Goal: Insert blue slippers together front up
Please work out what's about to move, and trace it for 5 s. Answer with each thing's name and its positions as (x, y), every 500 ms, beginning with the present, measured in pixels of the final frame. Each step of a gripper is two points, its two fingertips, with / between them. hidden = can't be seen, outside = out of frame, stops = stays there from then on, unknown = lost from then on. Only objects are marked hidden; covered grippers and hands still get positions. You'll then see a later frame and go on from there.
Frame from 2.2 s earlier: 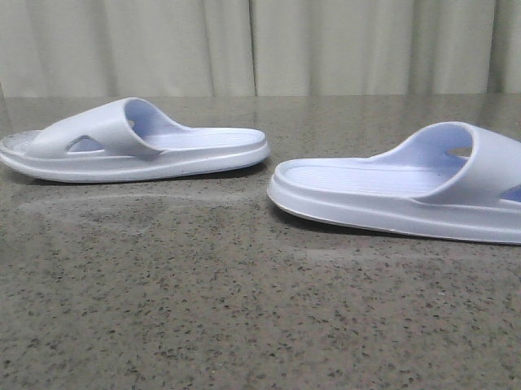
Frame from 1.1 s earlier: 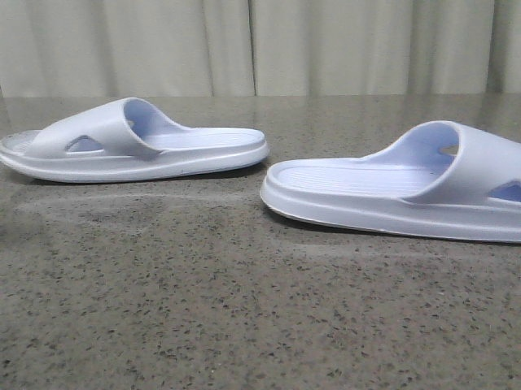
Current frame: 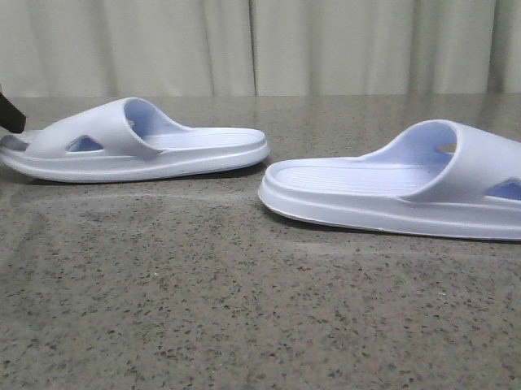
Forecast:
light blue slipper: (133, 148) (133, 148) (134, 143) (135, 137) (135, 122) (134, 92) (132, 62) (133, 55) (138, 74) (147, 104) (154, 118)
light blue slipper: (428, 189) (428, 189) (426, 166) (423, 142) (415, 114) (399, 77) (383, 40) (370, 33) (346, 49) (310, 67) (275, 86)
left gripper: (23, 126)/(0, 164) (40, 131)/(18, 166) (40, 121)/(21, 149) (39, 112)/(24, 131) (37, 96)/(24, 111) (31, 69)/(19, 85) (25, 43)/(13, 59) (25, 34)/(13, 50) (34, 38)/(20, 53) (50, 44)/(31, 58) (62, 51)/(42, 65)
right gripper: outside outside outside outside outside outside (503, 1)/(513, 18) (487, 14)/(500, 30) (454, 32)/(469, 47) (414, 46)/(429, 61) (376, 74)/(392, 87)

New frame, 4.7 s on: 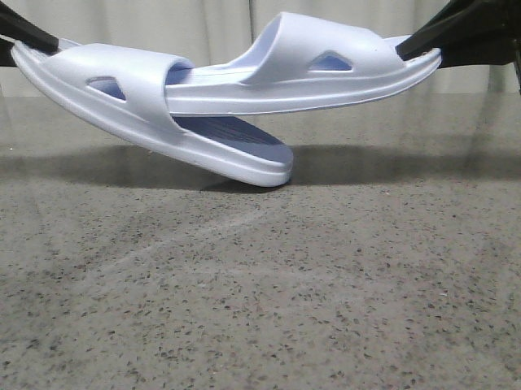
light blue slipper: (151, 116) (154, 118) (152, 111) (163, 90) (169, 90) (176, 117) (181, 140) (181, 147) stops
light blue slipper: (296, 74) (263, 91) (246, 90) (264, 69) (275, 83) (275, 96) (273, 107) (267, 107) (268, 110) stops
left gripper: (56, 46)/(36, 60) (64, 53)/(43, 67) (62, 50)/(43, 64) (66, 31)/(49, 46) (77, 22)/(56, 38) (90, 44)/(60, 75) (100, 62)/(64, 104) outside outside outside outside
right gripper: (398, 52)/(414, 66) (361, 84)/(376, 96) (336, 87)/(350, 100) (375, 61)/(384, 86) (418, 54)/(430, 85) (418, 55)/(431, 85) (425, 54)/(437, 82) (459, 47)/(466, 64) outside outside outside

